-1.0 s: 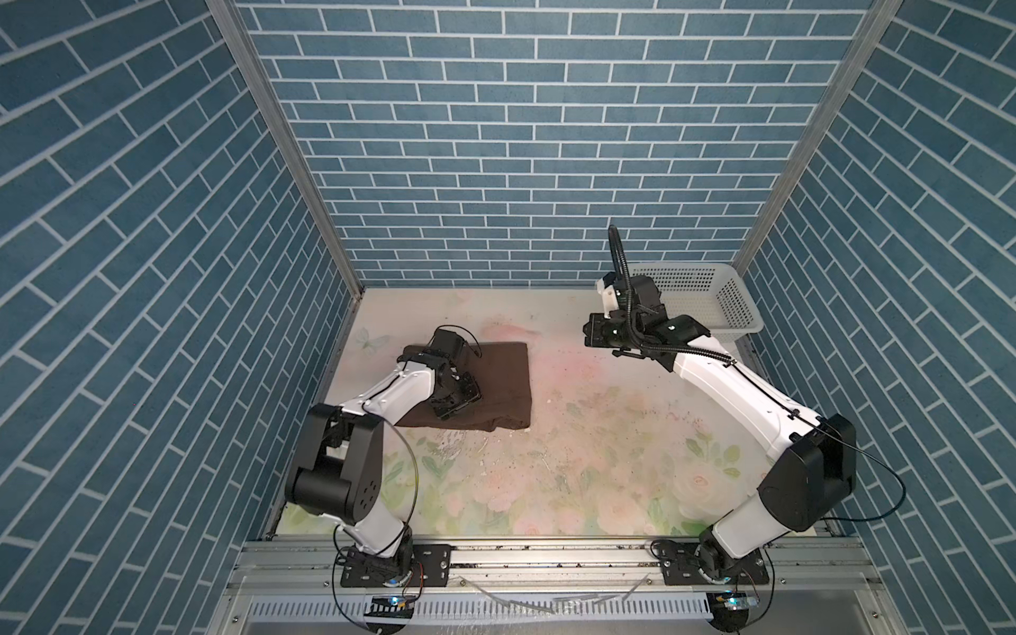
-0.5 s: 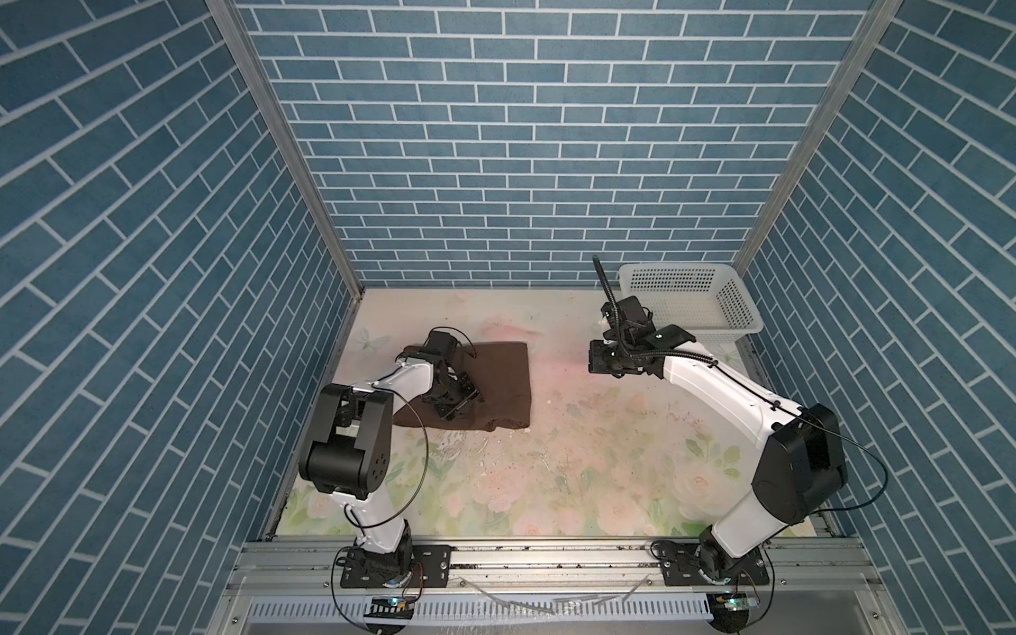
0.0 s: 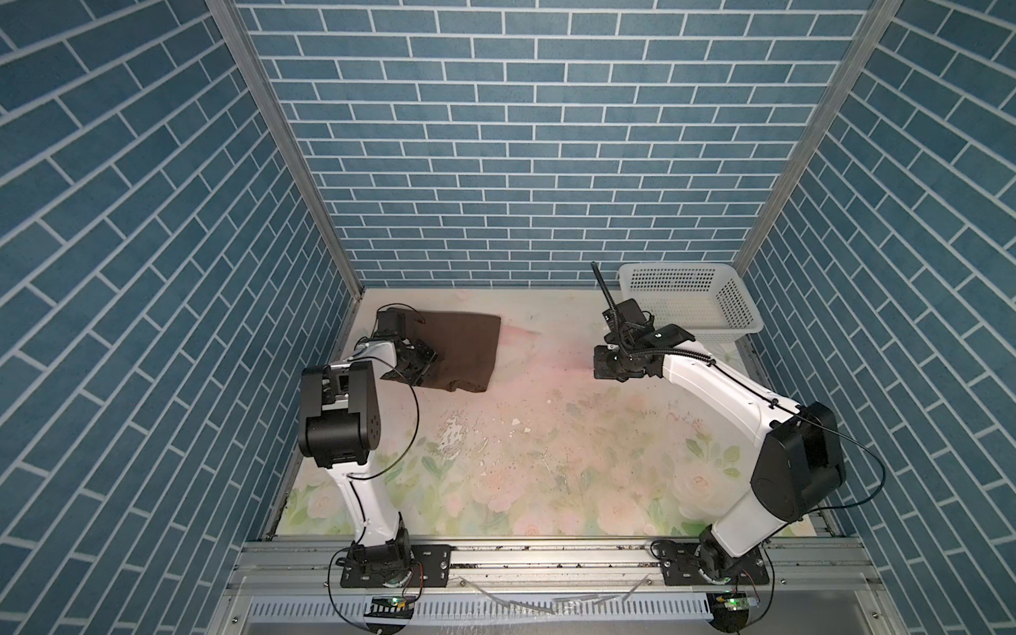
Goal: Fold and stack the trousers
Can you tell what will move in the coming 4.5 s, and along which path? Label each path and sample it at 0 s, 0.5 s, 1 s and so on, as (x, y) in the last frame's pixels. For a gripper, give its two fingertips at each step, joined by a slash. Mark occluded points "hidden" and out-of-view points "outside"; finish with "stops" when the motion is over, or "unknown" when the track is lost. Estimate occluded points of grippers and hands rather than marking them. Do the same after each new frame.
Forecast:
folded brown trousers: (443, 349) (433, 329) (428, 316) stops
robot's left gripper: (432, 374)/(442, 359) (422, 349)/(432, 335) (427, 338)/(436, 322) (426, 345)/(436, 328) (371, 316)/(397, 284) (327, 371)/(359, 337) (337, 406)/(378, 382) (357, 412)/(395, 394) (376, 403)/(414, 392) (397, 366)/(435, 365)
robot's right gripper: (602, 368)/(602, 368) (618, 374)/(618, 374) (627, 381)/(627, 381) (638, 376)/(638, 376) (693, 342)/(745, 351) (699, 354)/(749, 362) (706, 382)/(749, 393) (709, 383)/(748, 400) (687, 383)/(725, 394) (670, 375)/(705, 379)

